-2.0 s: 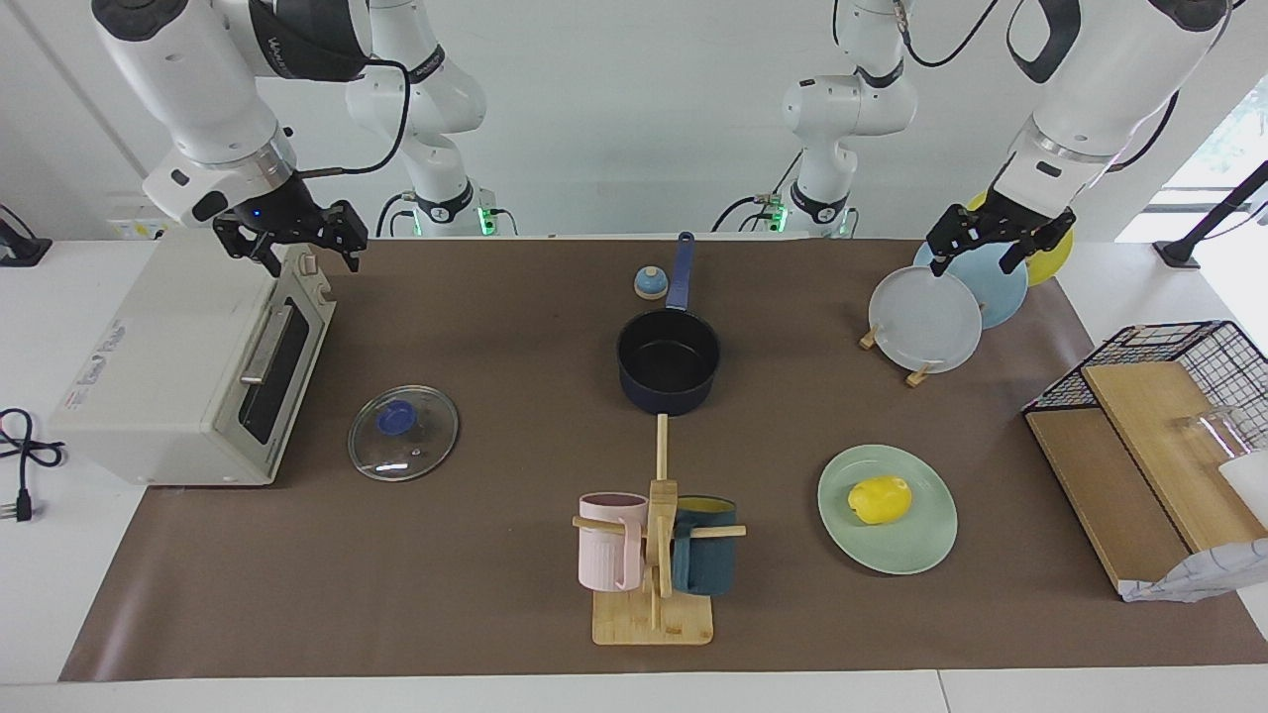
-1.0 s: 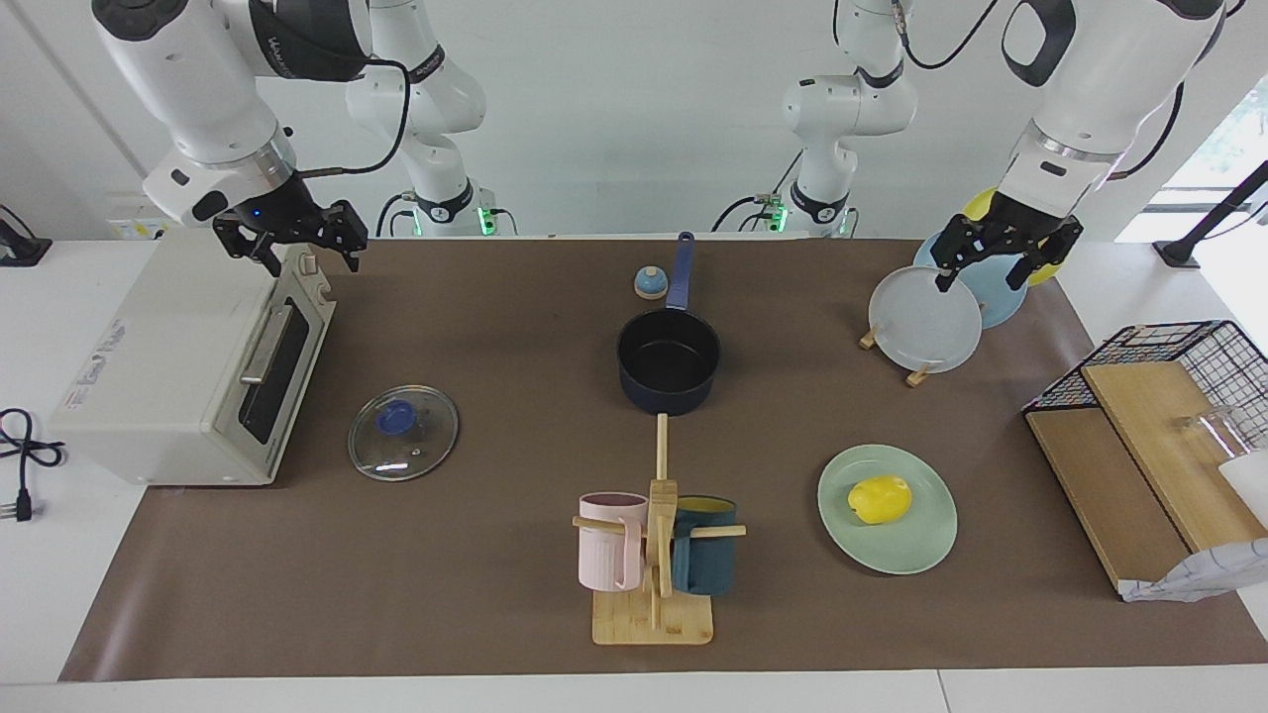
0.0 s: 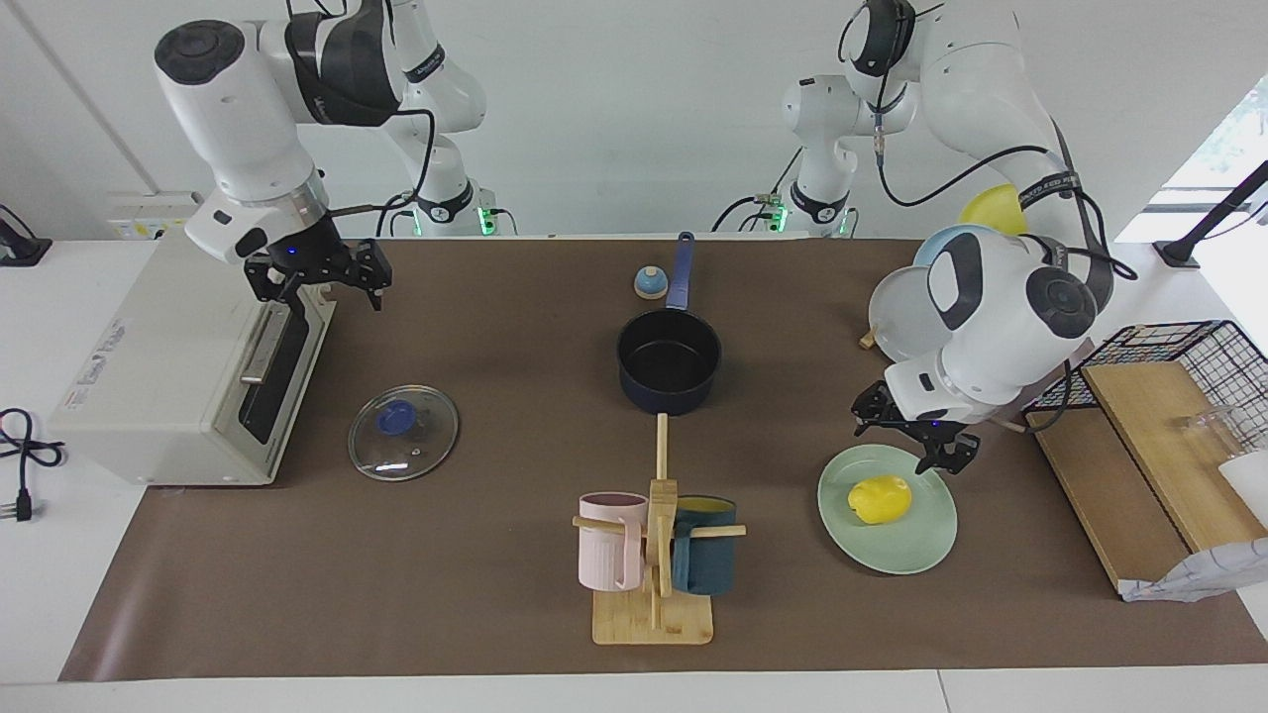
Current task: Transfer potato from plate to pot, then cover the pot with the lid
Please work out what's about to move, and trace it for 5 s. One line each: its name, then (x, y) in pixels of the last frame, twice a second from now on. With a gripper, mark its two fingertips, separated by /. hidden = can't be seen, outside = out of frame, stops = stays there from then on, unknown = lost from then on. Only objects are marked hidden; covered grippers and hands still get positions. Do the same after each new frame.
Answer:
yellow potato: (880, 499) (880, 499) (880, 499) (880, 499) (883, 502) (892, 496) (803, 356) (714, 331) (683, 336) (673, 349) (668, 353)
glass lid with blue knob: (402, 432) (402, 432) (402, 432) (402, 432) (402, 432) (401, 432) (386, 409) (383, 353) (386, 354) (391, 354) (404, 353)
robot's left gripper: (863, 435)/(920, 470) (861, 474)/(915, 512) (871, 489)/(925, 530) (863, 487)/(914, 528) (866, 493)/(903, 523) (877, 471)/(923, 485) (780, 351)/(824, 346) (688, 339)/(725, 330) (660, 346)/(694, 338) (651, 360)/(684, 352) (646, 362)/(679, 354)
robot's right gripper: (306, 314)/(376, 306) (345, 400)/(407, 388) (364, 418)/(423, 405) (368, 426)/(424, 414) (376, 428)/(421, 417) (378, 429)/(416, 418) (362, 408)/(403, 395) (357, 345)/(403, 330) (359, 348)/(404, 333) (367, 347)/(412, 332) (378, 345)/(422, 331)

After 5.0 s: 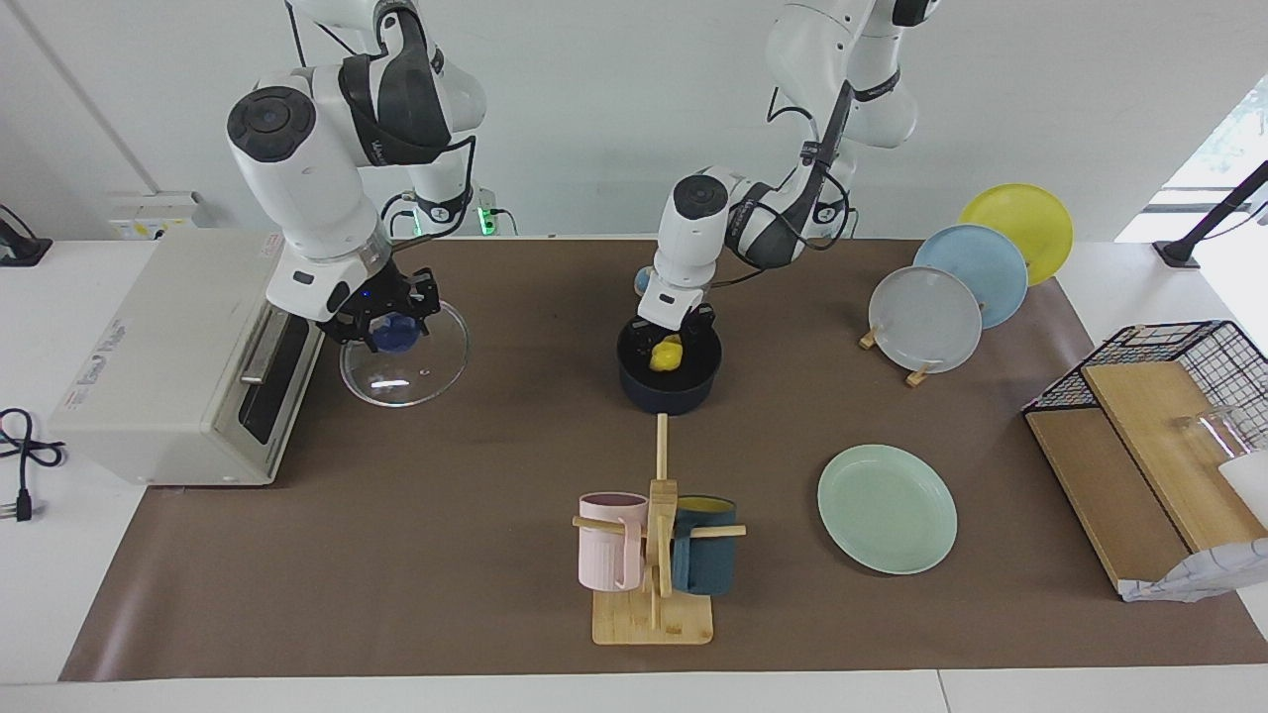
glass lid with blue knob: (404, 353) (416, 351) (416, 351) (444, 349) (579, 340) (647, 341) (666, 348) stops
robot's left gripper: (646, 362)/(679, 354) (643, 364)/(678, 357) (649, 348)/(698, 337) (742, 291)/(798, 279) (896, 264)/(961, 264) (928, 260)/(993, 263) (944, 255)/(1013, 258) (944, 269)/(1012, 271) (941, 267)/(1009, 269) (931, 250)/(997, 252) (936, 251)/(1002, 253)
robot's right gripper: (378, 345)/(422, 331) (389, 343)/(434, 329) (389, 343)/(434, 329) (406, 342)/(451, 329) (582, 325)/(623, 316) (627, 331)/(666, 322) (650, 341)/(687, 334) stops

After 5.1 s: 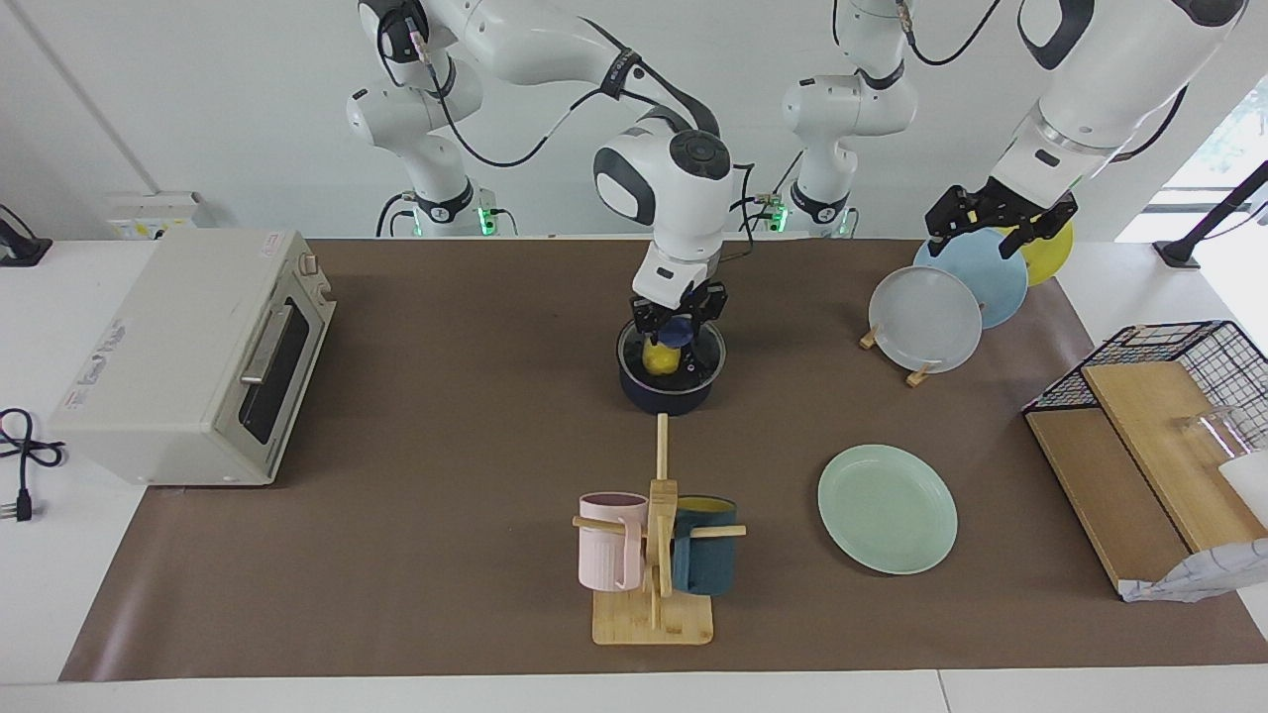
robot's right gripper: (655, 343)/(691, 337) (652, 345)/(689, 339) (652, 342)/(688, 336) (655, 343)/(691, 336) (653, 344)/(689, 338) (653, 344)/(689, 337) (654, 343)/(690, 336) (652, 343)/(689, 337) (643, 344)/(695, 336) (592, 328)/(654, 325) (422, 297)/(495, 292)

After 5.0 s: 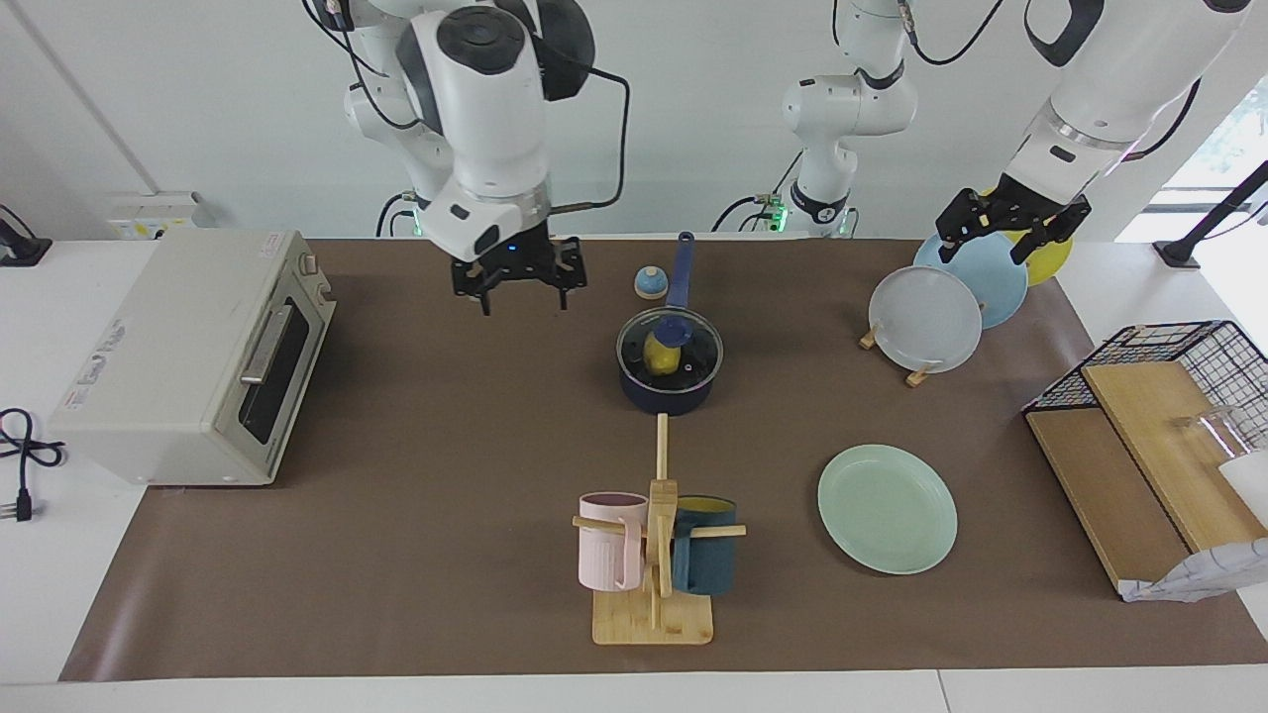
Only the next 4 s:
robot's right gripper: (422, 297)/(495, 292) (351, 295)/(425, 290) (318, 285)/(394, 281) (309, 263)/(383, 260) (291, 268)/(365, 267) (289, 269)/(362, 268) stops

